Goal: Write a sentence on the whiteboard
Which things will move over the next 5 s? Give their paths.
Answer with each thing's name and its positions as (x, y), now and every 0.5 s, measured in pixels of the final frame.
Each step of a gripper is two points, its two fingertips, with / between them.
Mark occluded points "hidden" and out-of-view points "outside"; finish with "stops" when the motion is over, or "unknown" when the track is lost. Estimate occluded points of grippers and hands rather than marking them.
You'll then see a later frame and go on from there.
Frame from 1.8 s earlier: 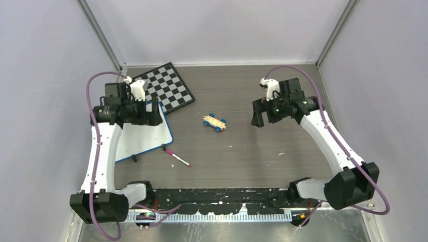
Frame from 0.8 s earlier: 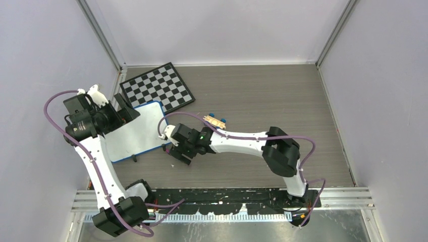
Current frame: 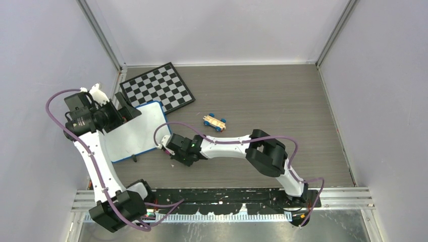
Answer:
blue-framed whiteboard: (133, 132) (133, 132) (133, 132) (133, 132) (133, 132) (129, 135) (150, 127) (182, 118) (200, 115) (204, 114) (204, 114)
white marker: (177, 158) (205, 145) (236, 118) (254, 112) (265, 107) (265, 106) (266, 104) (273, 102) (278, 101) (280, 93) (261, 95)
pink marker cap: (168, 153) (196, 140) (229, 109) (248, 102) (260, 96) (261, 94) (263, 93) (270, 91) (276, 90) (278, 81) (256, 83)
toy car with blue wheels: (215, 122) hidden (215, 122) (215, 122) (215, 122) (215, 122) (215, 122) (224, 123) hidden hidden (237, 123)
robot's left gripper: (123, 122)/(139, 112) (135, 117)/(154, 118) (162, 127)/(167, 145) (171, 145)/(162, 157) (170, 147)/(163, 154) (166, 146)/(165, 147) (182, 143)/(181, 143) (212, 139)/(211, 139) (230, 138)/(227, 138) (245, 141)/(225, 144) (223, 121)/(216, 143)
robot's right gripper: (186, 161)/(187, 160) (212, 150)/(212, 149) (243, 125)/(243, 124) (265, 119)/(265, 118) (268, 115)/(269, 115) (268, 114)/(268, 114) (268, 114)/(268, 114) (276, 112)/(276, 112) (280, 110)/(280, 110) (283, 103)/(283, 103) (274, 98)/(274, 97)

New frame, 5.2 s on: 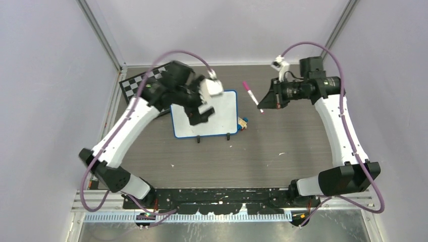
white marker: (253, 97) (238, 115) (228, 127) (228, 126) (227, 127) (227, 125) (220, 103) (217, 94) (219, 95) stops
pink marker cap: (246, 86) (229, 107) (217, 121) (217, 120) hidden hidden hidden hidden hidden hidden hidden
robot's left gripper: (204, 100)/(209, 122) (202, 108)/(209, 109) (215, 119)/(217, 116) (218, 122)/(219, 120) (218, 125)/(219, 123) (218, 121)/(218, 121) (211, 101)/(210, 101) (213, 93)/(213, 92) (215, 94)/(215, 94) stops
robot's right gripper: (259, 106)/(259, 106) (239, 132)/(239, 132) (239, 133)/(239, 132) (238, 131)/(238, 130) (237, 132)/(237, 131) (235, 135)/(238, 126) (233, 105)/(244, 98) (223, 94)/(227, 96) (221, 94)/(222, 95) (220, 99)/(221, 99) (221, 99)/(221, 99)

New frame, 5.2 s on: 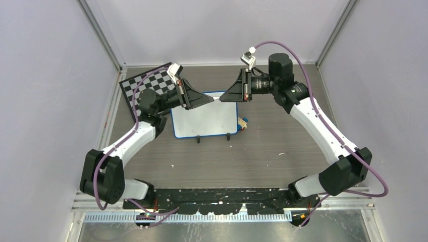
white marker: (218, 98) (244, 82) (243, 91) (244, 106) (246, 116) (247, 118) (251, 116) (258, 113) stops
robot's left gripper: (212, 97)/(211, 97) (194, 94)/(194, 93) (195, 95)/(195, 95) (148, 142)/(150, 142) (146, 146)/(148, 148) (146, 144)/(153, 148) (157, 131)/(163, 138) (188, 145)/(189, 152) (197, 145)/(198, 152) (216, 140)/(217, 148) (201, 148)/(201, 157)
robot's right gripper: (222, 98)/(223, 98) (249, 82)/(250, 83) (247, 90)/(247, 91) (248, 104)/(249, 104) (249, 116)/(250, 116) (250, 117)/(251, 117) (253, 116)/(254, 116) (263, 112)/(264, 112) stops

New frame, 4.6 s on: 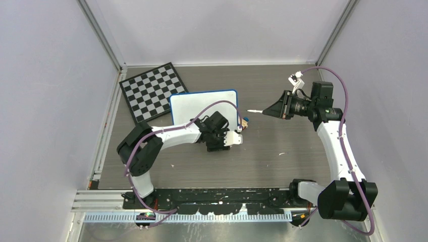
blue-framed whiteboard: (205, 114) (205, 114) (208, 111) (210, 110) stops
white marker: (261, 112) (261, 112) (261, 112) (261, 112) (253, 116) (234, 125) (227, 131) (226, 135) (227, 138) (225, 133) (221, 122)
toy car with blue wheels: (238, 122) (238, 122) (243, 119) (246, 115) (249, 112) (249, 112) hidden (249, 112) stops
robot's left gripper: (217, 141)/(217, 149) (197, 147)/(197, 156) (200, 138)/(200, 147) (215, 140)/(215, 149) (217, 131)/(220, 148) (212, 119)/(217, 135) (219, 134)/(220, 141) (221, 141)/(221, 142) (221, 145)/(221, 146) (221, 146)/(221, 146) (218, 137)/(218, 146)
robot's right gripper: (264, 112)/(265, 112) (264, 112)/(265, 112) (264, 112)/(265, 112) (264, 112)/(265, 112) (258, 115)/(259, 115) (236, 126)/(236, 126) (229, 130)/(229, 130) (229, 137)/(231, 135) (231, 143)/(232, 141) (226, 143)/(227, 142) (226, 141)/(226, 140)

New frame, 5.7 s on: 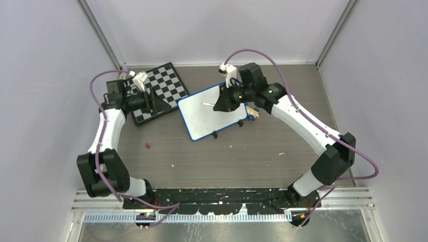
white marker: (216, 106) (204, 104) (198, 102) (195, 104) (194, 102) (193, 105) (195, 109) (196, 109) (197, 102) stops
robot's left gripper: (164, 105)/(171, 106) (179, 106)/(182, 106) (180, 105)/(181, 105) (180, 105)/(181, 105) (180, 105)/(181, 105) (180, 105)/(181, 105) (180, 105)/(181, 105) (179, 104)/(181, 105) (177, 102)/(179, 102) stops
robot's right gripper: (214, 109)/(216, 108) (201, 105)/(203, 104) (197, 106)/(198, 105) (193, 107)/(194, 106) (193, 106)/(194, 104) (192, 107)/(193, 105) (195, 112)/(196, 111) (196, 112)/(197, 111) (196, 105)/(197, 104) stops

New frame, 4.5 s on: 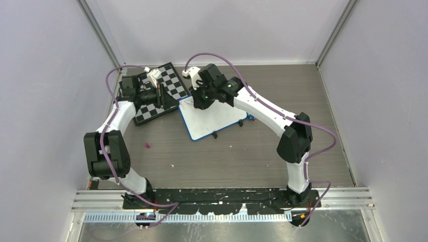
white marker: (196, 102) (195, 104) (195, 106) (197, 109) (199, 108) (200, 106) (200, 105) (203, 105) (202, 103) (203, 107) (207, 106)
robot's left gripper: (178, 102)/(179, 102) (178, 102)/(179, 102) (179, 102)/(179, 102) (178, 102)/(179, 102) (179, 102)/(179, 102) (179, 102)/(180, 102) (179, 102)/(180, 102) (179, 102)/(180, 102) (182, 102)/(183, 102) (182, 102)/(183, 103) (184, 103)/(188, 105)
robot's right gripper: (195, 106)/(197, 105) (195, 107)/(196, 106) (194, 109)/(195, 108) (198, 113)/(199, 112) (199, 112)/(200, 110) (198, 109)/(199, 107) (199, 108)/(200, 107) (203, 108)/(204, 107) (202, 105)/(203, 103) (203, 111)/(204, 109) (206, 110)/(207, 109)

